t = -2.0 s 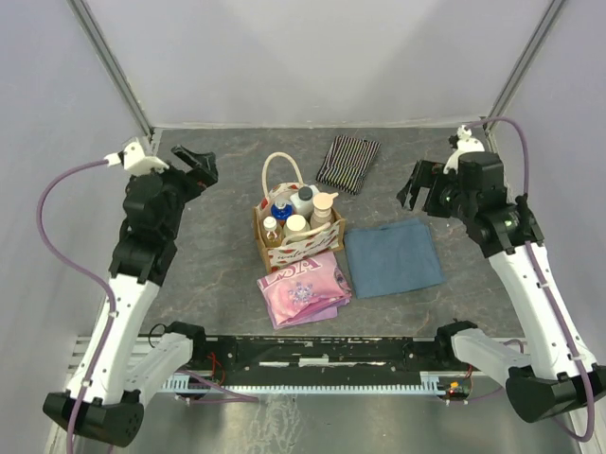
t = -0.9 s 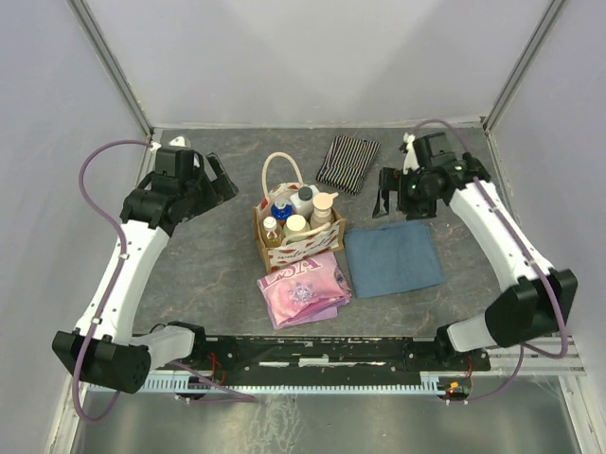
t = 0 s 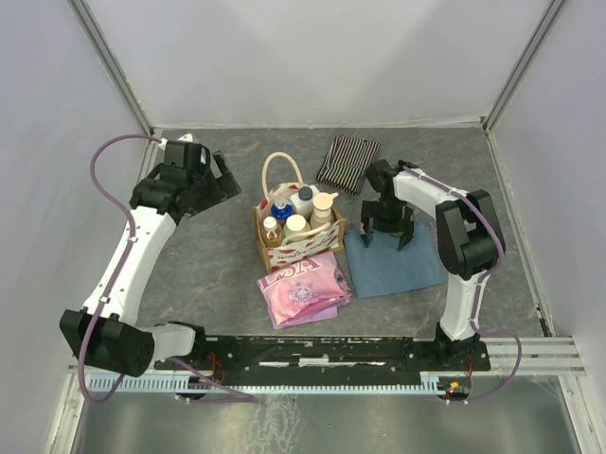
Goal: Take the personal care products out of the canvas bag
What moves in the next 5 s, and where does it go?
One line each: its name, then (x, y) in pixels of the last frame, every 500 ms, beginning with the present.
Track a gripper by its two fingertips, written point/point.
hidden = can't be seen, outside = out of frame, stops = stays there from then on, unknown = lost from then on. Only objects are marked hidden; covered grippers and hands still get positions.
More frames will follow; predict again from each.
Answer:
blue folded cloth: (394, 258) (413, 212) (409, 192) (409, 192) (409, 192) (409, 192) (449, 195) (458, 198) (458, 198) (461, 198) (468, 202)
black and white striped cloth: (347, 164) (347, 164) (347, 164) (347, 164) (347, 164) (347, 168) (391, 158) (390, 159) (388, 159) (391, 160) (398, 159)
robot's right gripper: (369, 246)/(399, 249) (393, 194)/(418, 205) (367, 180)/(396, 187) (359, 192)/(385, 200) (347, 153)/(373, 162) (355, 182)/(381, 188) (398, 172)/(422, 183) (394, 172)/(420, 180) (388, 171)/(414, 175) (391, 168)/(418, 171) (408, 174)/(435, 180)

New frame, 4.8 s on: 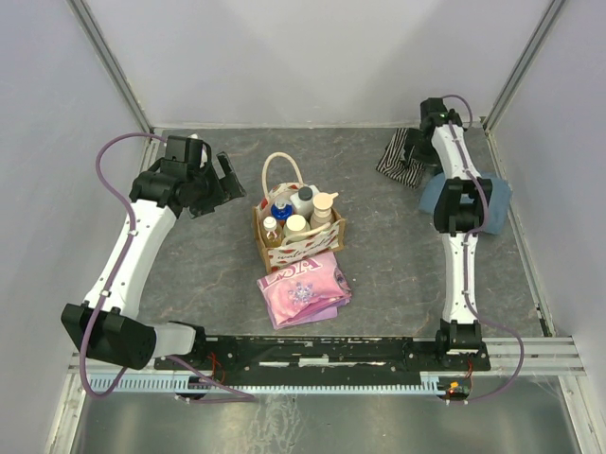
blue folded cloth: (466, 201) (474, 203) (475, 203) (475, 203) (482, 207) stops
black and white striped cloth: (404, 158) (384, 161) (380, 162) (380, 162) (415, 166) (435, 167) stops
robot's left gripper: (215, 208)/(245, 194) (215, 209)/(245, 194) (215, 210)/(245, 196) (215, 211)/(245, 197) (214, 211)/(244, 197) (213, 211)/(243, 197) (214, 213)/(244, 199) (256, 279)/(283, 272) (281, 291)/(312, 286) (264, 297)/(294, 287) (237, 311)/(267, 296)
robot's right gripper: (408, 168)/(434, 174) (378, 168)/(405, 171) (367, 155)/(394, 154) (343, 158)/(367, 161) (390, 165)/(416, 172) (406, 165)/(436, 165) (349, 221)/(382, 214) (366, 249)/(400, 244) (366, 246)/(401, 241) (369, 239)/(404, 235) (370, 236)/(405, 232)

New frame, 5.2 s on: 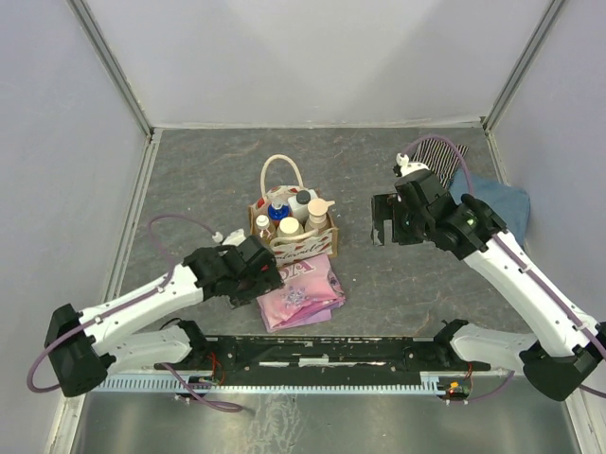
pink printed cloth: (299, 294) (299, 294) (278, 302) (260, 308) stops
watermelon print canvas bag: (294, 226) (294, 228) (268, 235) (247, 241) (247, 241) (247, 241) (247, 241) (247, 241) (247, 241) (248, 241) (257, 238)
beige pump bottle: (317, 220) (317, 220) (291, 231) (270, 240) (270, 240) (270, 240) (270, 240) (270, 240) (270, 240) (270, 240) (279, 238)
white bottle with dark cap: (302, 209) (302, 209) (280, 218) (261, 225) (261, 225) (261, 225) (261, 225) (261, 225) (261, 225) (261, 225) (272, 223)
clear bottle of amber liquid: (265, 234) (265, 234) (238, 238) (216, 242) (216, 242) hidden (216, 242) (216, 242) (216, 242) (216, 242) (226, 237)
blue pump bottle: (277, 214) (277, 214) (255, 220) (237, 225) (237, 225) (237, 225) (237, 225) (237, 225) (237, 225) (237, 225) (247, 222)
pale green bottle with cream cap: (290, 234) (290, 234) (264, 241) (242, 247) hidden (242, 247) (242, 247) (242, 247) (242, 247) (242, 247) (251, 243)
robot's left gripper: (251, 300)/(281, 285) (280, 312)/(313, 306) (265, 318)/(293, 304) (243, 314)/(269, 295) (251, 293)/(279, 275) (252, 247)/(275, 229) (184, 243)/(208, 215) (173, 233)/(191, 203) (184, 239)/(204, 211) (186, 244)/(206, 217) (202, 240)/(221, 215)
robot's right gripper: (373, 235)/(408, 231) (378, 235)/(414, 231) (382, 235)/(419, 230) (366, 237)/(399, 231) (326, 246)/(353, 240) (323, 247)/(350, 241) (311, 244)/(337, 238) (311, 242)/(338, 236) (283, 210)/(310, 204) (267, 211)/(290, 204) (282, 211)/(282, 211)

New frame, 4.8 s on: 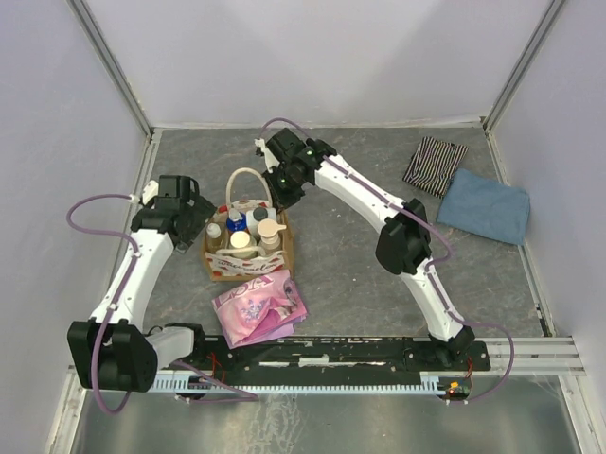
pink printed cloth: (260, 308) (260, 308) (260, 308) (260, 308) (260, 308) (260, 308) (260, 308) (237, 290) (199, 265) (155, 247) (150, 246)
watermelon print canvas bag: (248, 241) (274, 233) (302, 222) (319, 216) stops
beige pump bottle: (270, 240) (298, 233) (328, 222) (347, 215) stops
white bottle with dark cap: (261, 225) (292, 218) (321, 208) (339, 201) stops
clear bottle of amber liquid: (216, 242) (245, 228) (276, 215) (294, 207) stops
blue pump bottle: (237, 225) (267, 214) (296, 203) (314, 196) stops
pale green bottle with cream cap: (242, 247) (270, 236) (299, 224) (317, 217) stops
robot's left gripper: (192, 240)/(211, 214) (244, 218)/(265, 198) (270, 202)/(293, 185) (275, 194)/(301, 180) (251, 204)/(279, 190) (261, 291)/(289, 283) (251, 319)/(280, 311) (235, 305)/(260, 286) (204, 276)/(225, 254) (147, 258)/(164, 235) (151, 216)/(169, 191)
robot's right gripper: (277, 212)/(277, 212) (319, 201)/(319, 201) (355, 187)/(374, 187) (335, 187)/(360, 180) (334, 206)/(359, 199) (337, 216)/(363, 207) (338, 215)/(364, 206) (338, 214)/(364, 204) (339, 213)/(365, 203) (338, 212)/(364, 203) (333, 206)/(359, 195)

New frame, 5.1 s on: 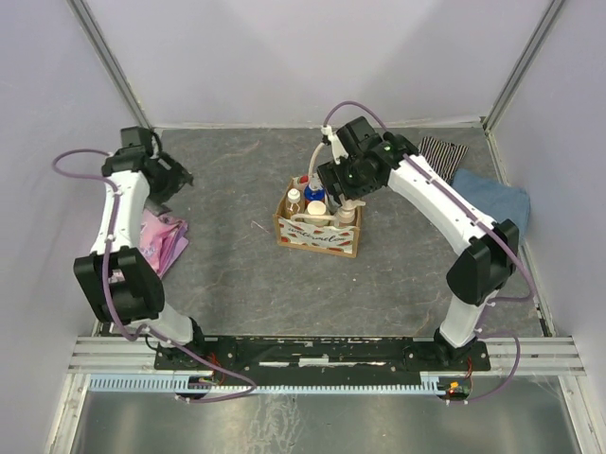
beige pump bottle: (347, 215) (347, 215) (347, 210) (358, 185) (399, 177) (394, 202) (389, 206) stops
robot's left gripper: (171, 209)/(192, 186) (204, 206)/(227, 186) (225, 215)/(251, 198) (239, 228)/(265, 213) (238, 229)/(265, 214) (244, 206)/(269, 191) (245, 208)/(270, 193) (251, 209)/(275, 195) (252, 215)/(276, 201) stops
robot's right gripper: (330, 207)/(355, 195) (340, 219)/(354, 212) (341, 212)/(356, 205) (351, 169)/(369, 162) (395, 167)/(414, 163) (384, 199)/(402, 197) (367, 175)/(393, 170) (331, 185)/(351, 171) (327, 199)/(342, 186) (334, 203)/(345, 192) (337, 179)/(350, 170)

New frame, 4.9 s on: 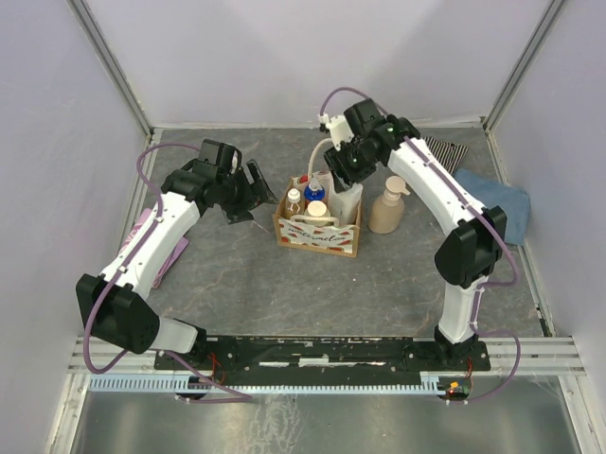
white bottle with dark cap: (345, 198) (363, 159) (377, 168) (374, 184) stops
clear bottle of amber liquid: (294, 207) (294, 207) (294, 207) (294, 207) (294, 207) (294, 207) (294, 207) (294, 207) (288, 202) (279, 187) (261, 173)
blue pump bottle: (314, 196) (314, 196) (314, 196) (314, 196) (314, 196) (314, 196) (314, 196) (314, 196) (309, 197) (303, 199) (300, 200)
robot's left gripper: (254, 216)/(278, 202) (254, 217)/(278, 203) (259, 205)/(282, 191) (276, 181)/(302, 177) (281, 197)/(309, 199) (287, 194)/(311, 197) (285, 206)/(305, 208) (285, 206)/(304, 207) (274, 192)/(294, 192) (267, 171)/(288, 170) (229, 153)/(252, 150)
robot's right gripper: (337, 189)/(350, 180) (350, 137)/(367, 130) (376, 148)/(393, 143) (369, 169)/(385, 165) (362, 170)/(390, 163) (367, 164)/(396, 157) (347, 161)/(375, 155) (314, 180)/(339, 171) (304, 183)/(329, 174) (298, 193)/(322, 183) (289, 199)/(312, 186)

